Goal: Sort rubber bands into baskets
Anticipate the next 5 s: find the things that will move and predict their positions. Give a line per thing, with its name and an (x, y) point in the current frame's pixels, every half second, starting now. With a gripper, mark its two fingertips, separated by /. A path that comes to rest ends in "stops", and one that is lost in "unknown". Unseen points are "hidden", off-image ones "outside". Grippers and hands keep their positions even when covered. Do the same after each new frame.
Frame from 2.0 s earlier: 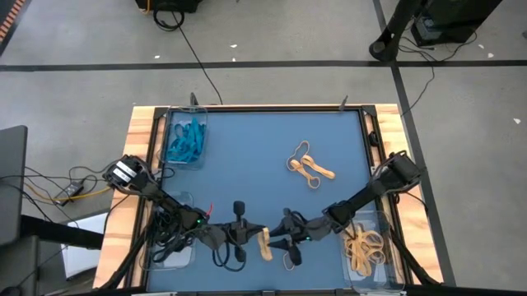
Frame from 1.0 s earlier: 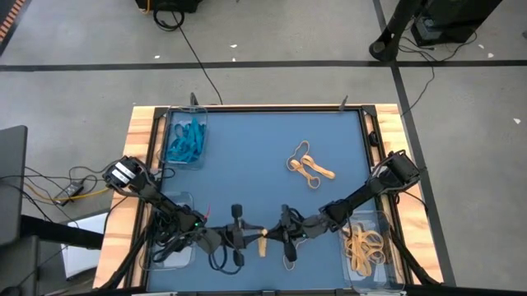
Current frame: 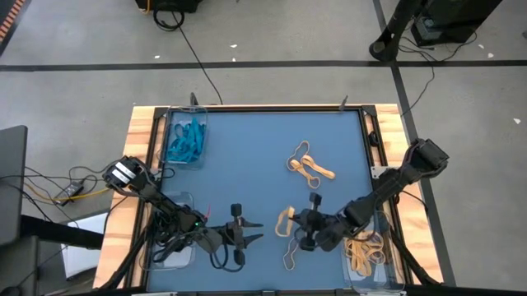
tan rubber band: (284, 222) (303, 214) (321, 210) (335, 218) (342, 226) (347, 233) (351, 238) (353, 238) (354, 236) (354, 236) hidden
robot's left gripper: (263, 226)/(263, 234) (264, 221)/(265, 229) (259, 208)/(260, 216) (263, 199)/(264, 207) (262, 199)/(262, 207) (264, 202)/(265, 210) (268, 210)/(268, 217) (277, 218)/(276, 226) (294, 223)/(293, 237) stops
robot's right gripper: (290, 218)/(290, 218) (303, 207)/(304, 207) (322, 207)/(322, 207) (345, 218)/(345, 218) (357, 228)/(357, 227) (367, 241)/(367, 240) (378, 238)/(378, 238) (381, 235)/(382, 232) (366, 229)/(370, 224) stops

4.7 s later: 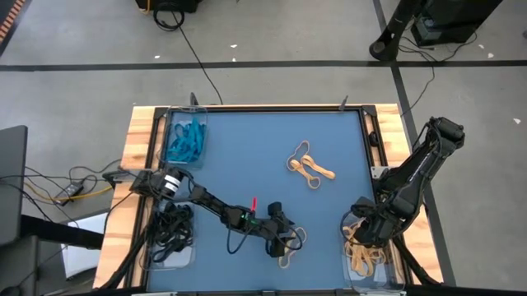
tan rubber band: (292, 247) (289, 241) (286, 235) (282, 229) (273, 221) (266, 218) (281, 217) (300, 217) (319, 217) (344, 226) (359, 227)
robot's left gripper: (293, 224)/(294, 238) (294, 235)/(294, 236) (290, 224)/(290, 224) (284, 220)/(284, 220) (275, 221)/(275, 221) (267, 216)/(267, 216) (267, 215)/(267, 216) (259, 206)/(260, 212) (257, 202)/(258, 207) stops
robot's right gripper: (367, 230)/(371, 224) (363, 228)/(367, 223) (350, 234)/(353, 228) (332, 245)/(332, 238) (292, 238)/(293, 231) (267, 228)/(268, 222) (264, 224)/(264, 223) (280, 222)/(280, 222) (312, 220)/(312, 220) (351, 229)/(351, 229) (369, 231)/(369, 231)

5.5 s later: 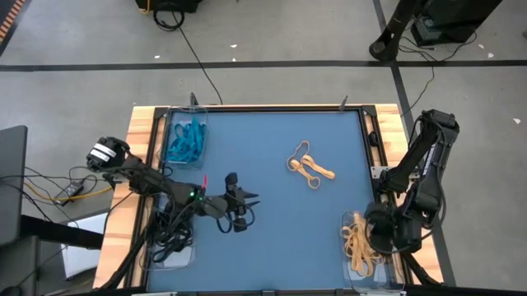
tan rubber band: (318, 167) (318, 167) (318, 167) (318, 167) (318, 167) (318, 167) (319, 167) (323, 181) (340, 201) (356, 205) (368, 219)
robot's left gripper: (258, 196)/(259, 202) (261, 189)/(262, 194) (265, 184)/(266, 190) (263, 185)/(265, 190) (259, 189)/(260, 194) (255, 192)/(256, 197) (254, 191)/(256, 196) (256, 189)/(257, 194) (260, 191)/(260, 196) (260, 189)/(261, 194) (264, 174)/(265, 179)
robot's right gripper: (371, 239)/(372, 234) (352, 241)/(354, 236) (329, 213)/(331, 208) (315, 172)/(319, 167) (305, 158)/(308, 153) (308, 163)/(312, 157) (311, 165)/(311, 165) (324, 174)/(324, 174) (343, 195)/(343, 195) (372, 205)/(372, 205) (382, 225)/(382, 225)

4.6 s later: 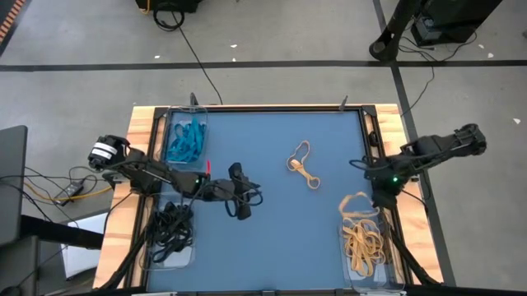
tan rubber band: (359, 206) (370, 222) (369, 230) (362, 229) stops
tan rubber band: (298, 156) (298, 156) (298, 156) (298, 156) (298, 157) (298, 157) (297, 155) (282, 168) (274, 181) (275, 197) (281, 213)
robot's left gripper: (260, 187)/(261, 192) (267, 173)/(268, 178) (284, 170)/(285, 178) (292, 166)/(293, 175) (291, 163)/(292, 172) (291, 165)/(292, 173) (288, 165)/(289, 166) (278, 170)/(278, 170) (257, 181)/(257, 181) (276, 201)/(276, 201) (279, 206)/(279, 206)
robot's right gripper: (375, 208)/(375, 208) (385, 227)/(385, 227) (372, 225)/(372, 224) (360, 217)/(363, 212) (363, 231)/(365, 226) (360, 244)/(361, 240) (340, 230)/(340, 225) (325, 204)/(326, 198) (315, 194)/(316, 189) (297, 196)/(298, 188) (284, 214)/(283, 200)

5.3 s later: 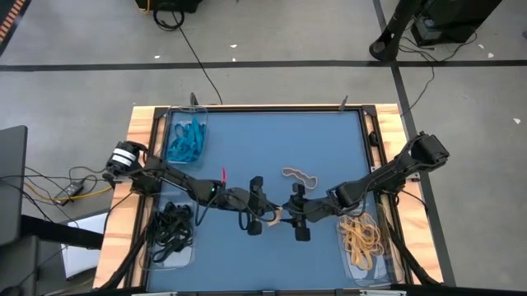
tan rubber band: (276, 216) (297, 226) (319, 236) (349, 234) (357, 233) stops
tan rubber band: (300, 178) (300, 178) (300, 178) (300, 178) (300, 178) (300, 178) (298, 177) (296, 177) (293, 185) (291, 201) (288, 210)
robot's left gripper: (278, 208)/(278, 208) (277, 212)/(277, 213) (272, 201)/(273, 210) (275, 192)/(277, 201) (283, 180)/(285, 189) (283, 167)/(285, 175) (286, 169)/(287, 176) (285, 175)/(285, 175) (288, 188)/(288, 188) (287, 205)/(287, 205) (287, 210)/(287, 211)
robot's right gripper: (280, 220)/(279, 209) (277, 221)/(277, 220) (310, 236)/(310, 236) (372, 247)/(372, 246) (371, 239)/(371, 237) (369, 246)/(368, 238) (367, 252)/(365, 244) (359, 247)/(358, 239) (319, 215)/(320, 205) (296, 219)/(296, 205) (291, 218)/(290, 208)

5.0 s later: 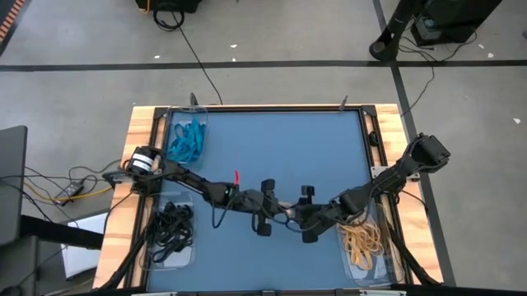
tan rubber band: (288, 210) (288, 214) (319, 203) (339, 212) (358, 222) (361, 225) stops
robot's left gripper: (287, 210)/(287, 211) (286, 208)/(286, 209) (280, 199)/(281, 209) (280, 205)/(280, 212) (279, 206)/(279, 213) (278, 204)/(278, 211) (270, 191)/(271, 199) (247, 183)/(249, 190) (229, 177)/(230, 182) (226, 163)/(228, 168) (227, 155)/(229, 159)
robot's right gripper: (291, 218)/(290, 208) (292, 218)/(292, 217) (320, 204)/(320, 204) (358, 214)/(358, 214) (377, 232)/(377, 232) (371, 242)/(371, 240) (360, 243)/(358, 236) (327, 206)/(327, 201) (311, 196)/(310, 194) (322, 179)/(322, 179) (320, 173)/(320, 173)

